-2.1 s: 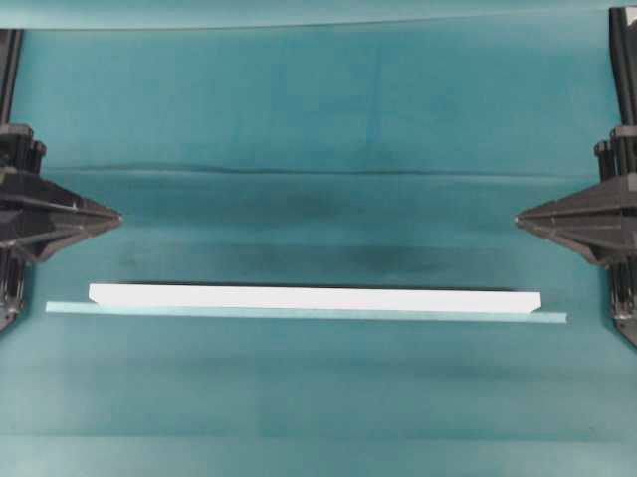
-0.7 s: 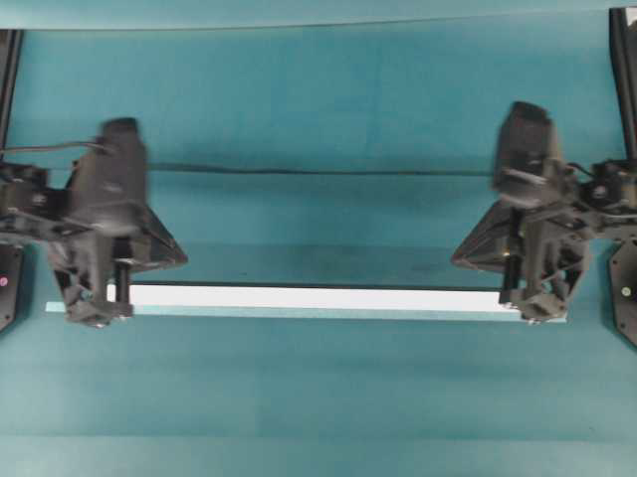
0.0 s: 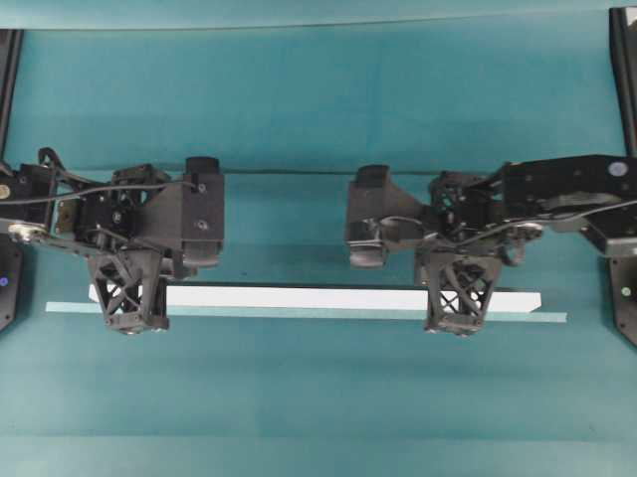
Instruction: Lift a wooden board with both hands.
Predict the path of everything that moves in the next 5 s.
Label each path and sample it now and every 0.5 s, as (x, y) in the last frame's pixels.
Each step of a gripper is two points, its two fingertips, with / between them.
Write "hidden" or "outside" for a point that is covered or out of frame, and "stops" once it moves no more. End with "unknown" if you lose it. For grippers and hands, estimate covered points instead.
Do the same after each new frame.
long white board: (315, 298) (315, 298) (315, 298) (315, 298) (315, 298) (315, 298) (315, 298) (315, 298) (313, 291) (308, 273) (310, 257)
left gripper: (187, 270)/(187, 275) (193, 271)/(193, 282) (198, 261)/(197, 302) (202, 257)/(201, 315) (204, 264)/(202, 321) (205, 271)/(203, 321) (205, 279)/(204, 312) (205, 286)/(204, 306) (200, 279)/(199, 300) (187, 260)/(186, 284) (180, 243)/(179, 269)
right gripper: (419, 272)/(419, 277) (420, 273)/(420, 285) (420, 263)/(419, 305) (419, 261)/(418, 319) (418, 268)/(417, 325) (418, 274)/(418, 325) (418, 281)/(418, 315) (417, 289)/(417, 310) (419, 282)/(419, 304) (423, 263)/(423, 287) (433, 245)/(433, 272)

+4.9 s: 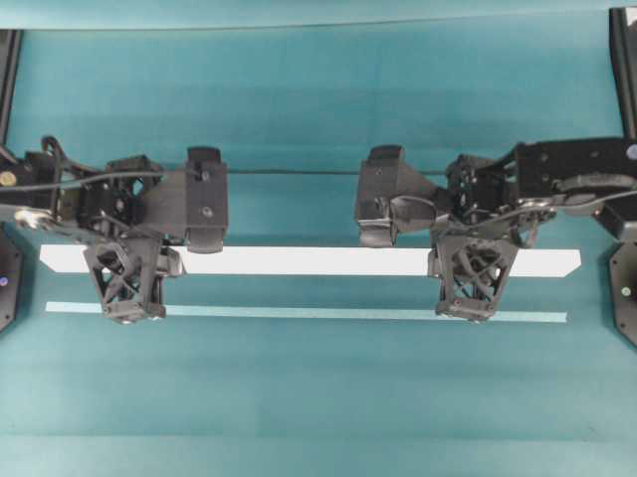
long white board: (310, 260) (315, 241) (319, 220) (320, 202) (321, 192) (321, 189) (321, 204) (321, 219) (320, 234) (319, 250) (317, 265)
left gripper: (181, 247)/(180, 272) (175, 226)/(174, 254) (168, 205)/(167, 234) (160, 184)/(159, 216) (158, 173)/(157, 207) (158, 170)/(157, 204) (169, 186)/(168, 217) (180, 203)/(179, 231) (191, 220)/(190, 245) (199, 238)/(198, 261) (201, 254)/(200, 275)
right gripper: (431, 249)/(431, 275) (442, 227)/(442, 256) (455, 206)/(455, 237) (468, 187)/(468, 221) (475, 178)/(475, 213) (476, 176)/(476, 211) (465, 192)/(465, 224) (454, 209)/(454, 237) (443, 225)/(443, 251) (430, 242)/(430, 266) (423, 257)/(423, 280)

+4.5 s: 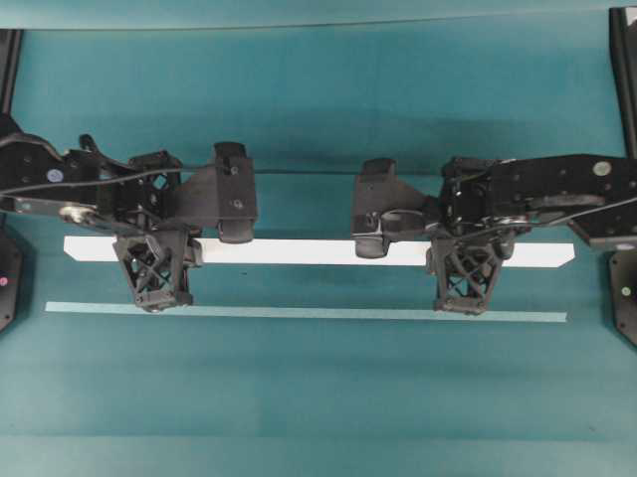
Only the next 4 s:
long white board: (318, 251) (317, 266) (315, 281) (314, 293) stops
left gripper: (200, 240)/(199, 262) (201, 255)/(200, 276) (202, 270)/(201, 290) (203, 282)/(202, 302) (205, 284)/(204, 304) (206, 283)/(205, 307) (205, 277)/(204, 313) (204, 271)/(203, 318) (204, 267)/(202, 321)
right gripper: (429, 243)/(429, 267) (422, 258)/(422, 281) (416, 273)/(416, 295) (411, 285)/(411, 307) (412, 287)/(412, 309) (412, 286)/(412, 312) (413, 281)/(413, 318) (414, 276)/(414, 324) (415, 273)/(415, 327)

